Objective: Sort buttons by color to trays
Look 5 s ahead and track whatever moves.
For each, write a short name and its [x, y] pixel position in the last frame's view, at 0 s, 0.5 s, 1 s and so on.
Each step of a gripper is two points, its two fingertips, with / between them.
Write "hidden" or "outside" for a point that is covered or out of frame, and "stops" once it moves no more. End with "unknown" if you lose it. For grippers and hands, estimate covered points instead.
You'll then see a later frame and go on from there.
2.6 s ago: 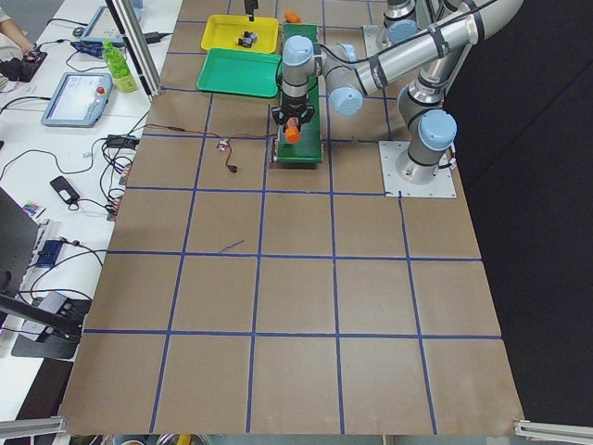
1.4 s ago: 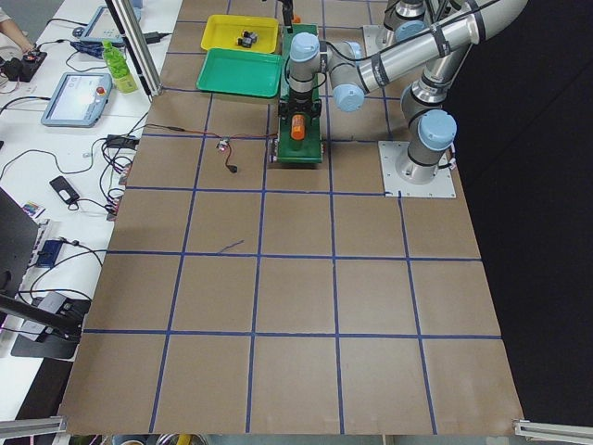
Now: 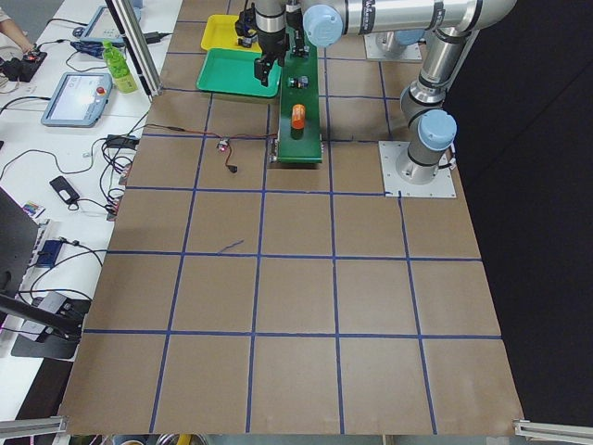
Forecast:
orange cylinder: [298, 116] [298, 113] [298, 109] [298, 106] [298, 103] [298, 100] [298, 97] [298, 94] [298, 91] [298, 87] [298, 85]
green-capped black button: [299, 52] [273, 41] [257, 47] [248, 61] stops
green-capped black button: [297, 83] [298, 79] [298, 76] [298, 74] [298, 70] [298, 67] [298, 65] [298, 63] [298, 60] [294, 56] [277, 47]
robot's left gripper: [265, 86]/[280, 69] [281, 83]/[285, 62] [286, 87]/[286, 68] [287, 85]/[287, 66] stops
robot's right gripper: [304, 57]/[304, 53] [283, 47]/[284, 42] [254, 53]/[256, 48] [251, 57]/[254, 48] [266, 33]/[269, 22] [297, 29]/[299, 18] [306, 42]/[306, 30] [304, 55]/[303, 43] [305, 62]/[303, 50] [301, 66]/[300, 57] [293, 58]/[293, 52]

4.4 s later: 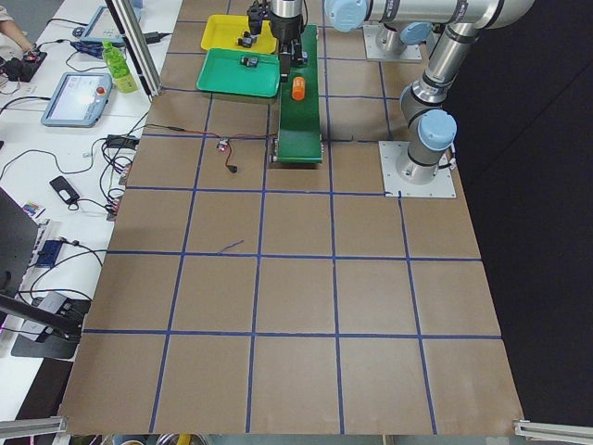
orange cylinder: [298, 88] [298, 85] [298, 82] [298, 79] [298, 77] [298, 74] [298, 71] [298, 68] [298, 65] [298, 62] [298, 60]
green-capped black button: [298, 58] [280, 49] [262, 40] [257, 49] [255, 65] [254, 78] stops
robot's right gripper: [301, 66]/[300, 55] [297, 60]/[296, 54] [267, 45]/[267, 39] [251, 57]/[251, 50] [252, 47]/[254, 34] [279, 5]/outside [299, 0]/outside outside outside stops

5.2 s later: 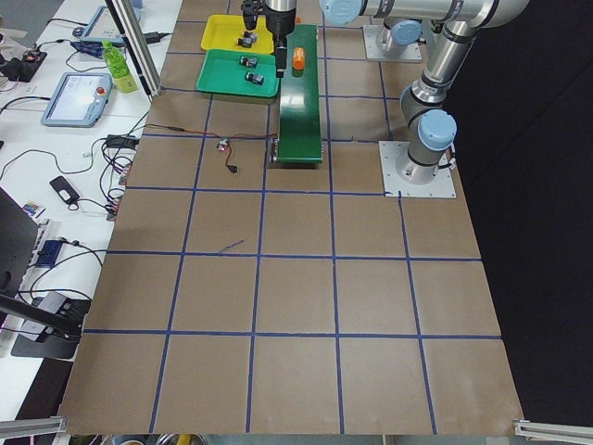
orange cylinder: [298, 58] [298, 56] [298, 54] [298, 51] [298, 49] [298, 46] [298, 43] [298, 40] [298, 38] stops

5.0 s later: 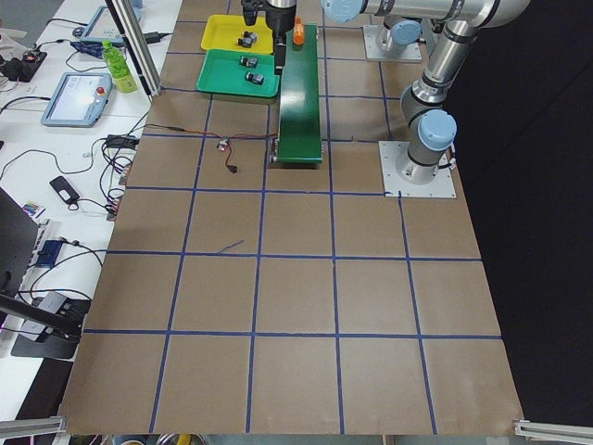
orange cylinder: [298, 34] [298, 32] [298, 29] [298, 27] [298, 24] [298, 22] [298, 20] [302, 19] [306, 19] stops

